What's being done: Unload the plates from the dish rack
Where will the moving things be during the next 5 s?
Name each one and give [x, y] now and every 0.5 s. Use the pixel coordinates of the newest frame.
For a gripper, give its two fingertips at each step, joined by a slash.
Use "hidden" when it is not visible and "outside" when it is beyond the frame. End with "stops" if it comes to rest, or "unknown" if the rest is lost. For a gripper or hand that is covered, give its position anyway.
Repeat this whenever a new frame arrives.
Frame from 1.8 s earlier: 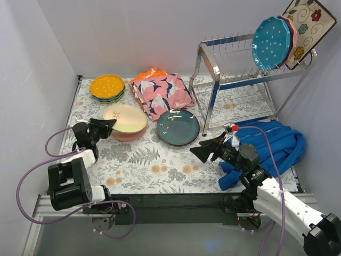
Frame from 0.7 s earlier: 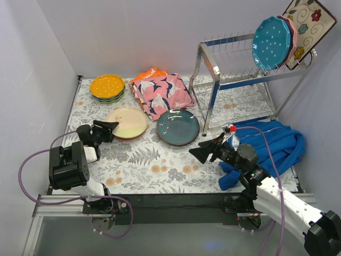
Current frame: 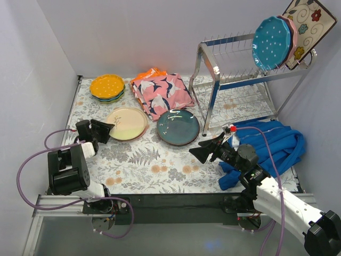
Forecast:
robot's left gripper: [110, 133]/[112, 125] [106, 135]/[109, 127] [107, 133]/[108, 129] [109, 132]/[110, 130] [118, 123]/[125, 115] [149, 130]/[158, 128] [151, 135]/[159, 137] stops
robot's right gripper: [190, 149]/[198, 143] [190, 149]/[198, 143] [189, 149]/[198, 143] [189, 149]/[197, 143] [188, 150]/[197, 144] [193, 138]/[204, 132] [215, 88]/[234, 85] [233, 43]/[258, 43] [272, 41]/[297, 45] [270, 40]/[293, 43] [268, 43]/[290, 45]

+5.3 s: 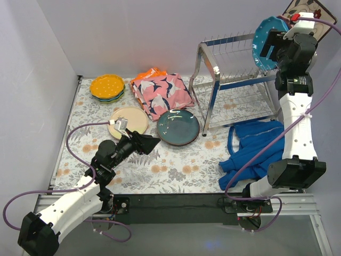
robot's right gripper: [266, 42]/[288, 44] [263, 43]/[285, 44] [265, 44]/[282, 44] [272, 44]/[280, 43] [271, 43]/[278, 43] [272, 43]/[278, 43] [272, 43]/[277, 42] [272, 42]/[277, 42] stops

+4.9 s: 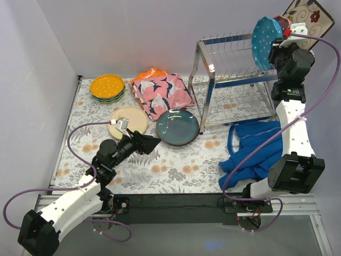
blue polka-dot plate: [267, 44] [267, 44] [266, 44] [265, 44] [265, 44] [266, 43] [266, 41] [267, 36] [262, 30] [261, 29] [244, 29]
robot's right gripper: [273, 40]/[279, 40] [273, 40]/[278, 39] [272, 40]/[277, 39] [270, 39]/[276, 38] [272, 39]/[278, 38] [273, 36]/[279, 35] [274, 36]/[280, 35] [277, 27]/[284, 25] [273, 22]/[280, 21] [276, 26]/[281, 28] [277, 14]/[279, 17]

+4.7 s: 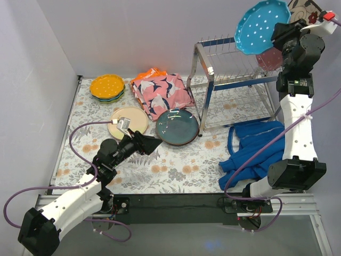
blue polka-dot plate: [262, 27] [234, 31] [206, 38] [162, 105] [155, 142] [157, 150] [160, 154] [160, 148] [155, 132] [128, 106] [105, 84]
robot's left gripper: [154, 137]/[162, 139] [155, 134]/[161, 134] [147, 132]/[153, 134] [131, 145]/[134, 149] [136, 147]/[139, 148] [143, 151]/[144, 151] [145, 155]/[146, 154] [145, 152]/[147, 150] [142, 138]/[145, 135] [106, 112]/[106, 108] [97, 89]/[97, 86]
robot's right gripper: [279, 23]/[282, 25] [270, 14]/[272, 18] [219, 33]/[220, 36] [173, 89]/[175, 90] [162, 125]/[163, 125] [164, 135]/[165, 134] [169, 130]/[172, 128] [175, 129]/[184, 124] [171, 152]/[181, 139] [179, 164]/[190, 151] [179, 163]/[190, 150]

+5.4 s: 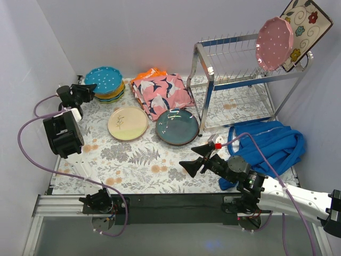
robot's left gripper: [97, 88]/[96, 84] [99, 90]/[99, 87] [98, 90]/[99, 84] [96, 92]/[98, 85] [89, 90]/[92, 82] [93, 88]/[96, 79] [96, 92]/[99, 84] [117, 97]/[126, 88] [143, 141]/[154, 138] [151, 148]/[161, 148] [157, 144]/[165, 147]
robot's right gripper: [179, 161]/[191, 148] [179, 162]/[190, 149] [179, 162]/[190, 149] [178, 164]/[188, 151] [177, 165]/[188, 152] [177, 165]/[187, 152] [177, 166]/[187, 153] [179, 161]/[191, 149] [180, 154]/[195, 146] [184, 151]/[200, 144] [179, 145]/[195, 138]

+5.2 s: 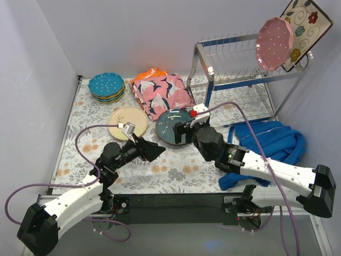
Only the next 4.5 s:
pink polka-dot plate: [274, 44] [274, 44] [274, 44] [274, 44] [274, 44] [273, 43] [271, 42] [269, 41] [268, 41] [272, 32]
robot's right gripper: [174, 126]/[192, 119] [215, 78]/[237, 79] [250, 47]/[274, 50] [258, 48]/[282, 50] [269, 45]/[293, 48] [266, 46]/[288, 48] [266, 45]/[285, 46] [275, 42]/[280, 42] [274, 41]/[279, 41] [276, 33]/[282, 33]

